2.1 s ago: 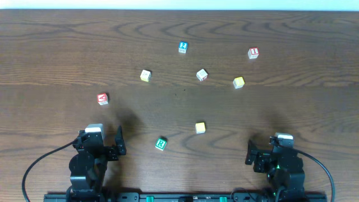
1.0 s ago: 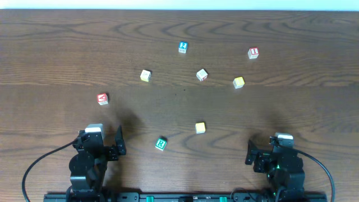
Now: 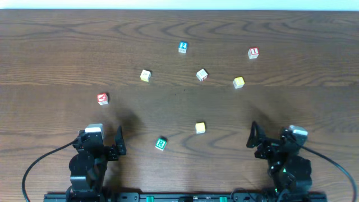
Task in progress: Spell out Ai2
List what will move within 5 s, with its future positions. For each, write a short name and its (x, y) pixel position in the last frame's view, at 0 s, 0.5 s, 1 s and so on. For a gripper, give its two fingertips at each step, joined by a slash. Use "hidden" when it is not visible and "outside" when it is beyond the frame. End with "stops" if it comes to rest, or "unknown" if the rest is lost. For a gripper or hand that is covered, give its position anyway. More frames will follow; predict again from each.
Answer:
robot's right gripper: (255, 122)/(280, 128) (253, 119)/(273, 127) (271, 94)/(298, 103) (273, 27)/(308, 24) (260, 15)/(287, 9) (242, 44)/(263, 39) (244, 54)/(263, 48) (244, 57)/(260, 52) (246, 55)/(258, 52) (248, 55)/(256, 52) (249, 55)/(255, 53)

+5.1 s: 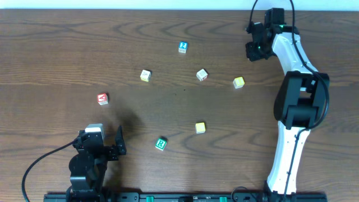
robot's right gripper: (248, 55)/(254, 53) (227, 41)/(233, 39) (183, 59)/(189, 57) (176, 80)/(182, 79) (184, 87)/(191, 86) (184, 88)/(190, 88) (182, 92)/(192, 91) (180, 91)/(192, 91) (175, 80)/(195, 77) (167, 37)/(189, 34) (168, 35)/(190, 35)

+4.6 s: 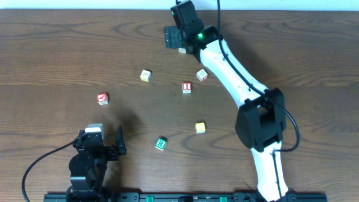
robot's right gripper: (169, 34)/(192, 32) (169, 38)/(190, 38) (173, 38)/(194, 39) (176, 42)/(194, 43) (176, 44)/(191, 46) (178, 46)/(187, 47) (179, 47)/(186, 47) (188, 43)/(195, 43) (201, 68)/(208, 68) (200, 84)/(206, 83) (197, 87)/(203, 86)

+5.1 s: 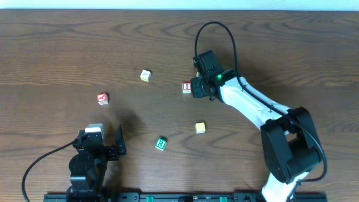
white letter block: (202, 75) hidden hidden hidden hidden hidden hidden (202, 75) (199, 73) (196, 71) (194, 69)
robot's right gripper: (197, 88)/(203, 87) (196, 86)/(202, 85) (197, 84)/(202, 83) (196, 86)/(201, 85) (195, 87)/(203, 86) (193, 85)/(204, 83) (197, 78)/(201, 77) (214, 72)/(214, 72) (208, 78)/(208, 78) (198, 67)/(198, 67) (208, 63)/(208, 63)

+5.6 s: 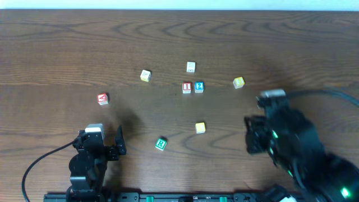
robot's left gripper: (93, 128)/(121, 128) (102, 129)/(126, 128) (115, 126)/(133, 125) (99, 118)/(115, 99) (107, 90)/(122, 68) (106, 108)/(110, 82) (97, 114)/(95, 92) (97, 110)/(95, 90) (101, 104)/(99, 87) (103, 103)/(101, 89) (103, 102)/(102, 90)
robot's right gripper: (245, 120)/(253, 119) (235, 136)/(266, 130) (234, 134)/(266, 126) (232, 125)/(266, 118) (231, 125)/(265, 117) (232, 127)/(266, 118) (231, 128)/(264, 119) (224, 126)/(256, 117) (224, 125)/(256, 117) stops

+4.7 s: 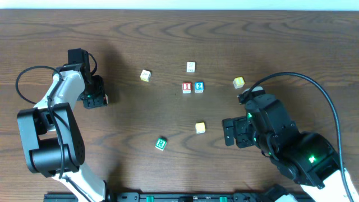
red letter A block: (103, 99) (103, 99) (103, 99) (103, 95) (122, 75) (151, 70) hidden hidden (172, 86) hidden (173, 86)
robot's left gripper: (103, 103)/(101, 90) (103, 101)/(102, 91) (102, 99)/(102, 93) (102, 102)/(103, 95) (119, 61)/(124, 57) (151, 71)/(156, 70) (164, 78)/(171, 79) (167, 85)/(173, 84) (171, 87)/(178, 86) stops
robot's right gripper: (223, 123)/(255, 116) (223, 123)/(255, 116) (222, 122)/(254, 114) (221, 119)/(254, 112) (219, 112)/(251, 105) (220, 112)/(253, 105) (228, 109)/(262, 103) (243, 102)/(278, 101) stops

